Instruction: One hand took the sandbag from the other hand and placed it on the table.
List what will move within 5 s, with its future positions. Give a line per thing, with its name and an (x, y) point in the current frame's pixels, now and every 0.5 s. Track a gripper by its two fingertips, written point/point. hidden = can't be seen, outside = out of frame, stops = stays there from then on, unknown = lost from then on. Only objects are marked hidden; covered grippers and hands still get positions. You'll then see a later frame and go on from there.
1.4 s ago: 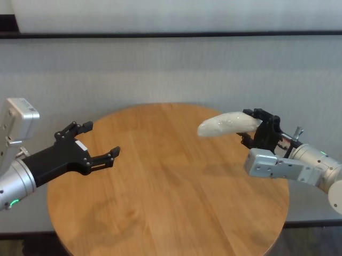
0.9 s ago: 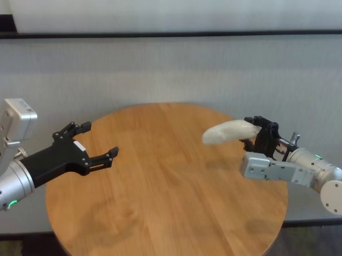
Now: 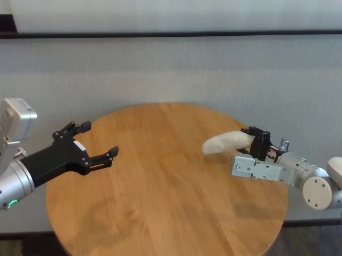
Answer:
white elongated sandbag: (229, 141) (231, 145) (231, 149) (231, 150) (231, 149) (235, 137) (237, 130) (238, 126) (238, 123) stops
right gripper: (241, 130)/(236, 149) (243, 133)/(238, 153) (244, 137)/(239, 156) (244, 138)/(239, 157) (245, 137)/(239, 159) (246, 133)/(238, 161) (247, 132)/(237, 162) (247, 132)/(237, 162) (247, 132)/(237, 162) (242, 125)/(233, 156) (221, 121)/(211, 154)

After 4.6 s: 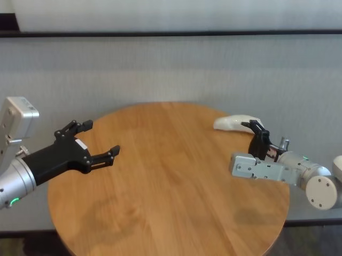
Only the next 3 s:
right gripper: (241, 123)/(232, 155) (216, 120)/(206, 154) (212, 123)/(201, 157) (208, 126)/(196, 160) (203, 124)/(190, 158) (198, 118)/(185, 153) (192, 112)/(179, 148)

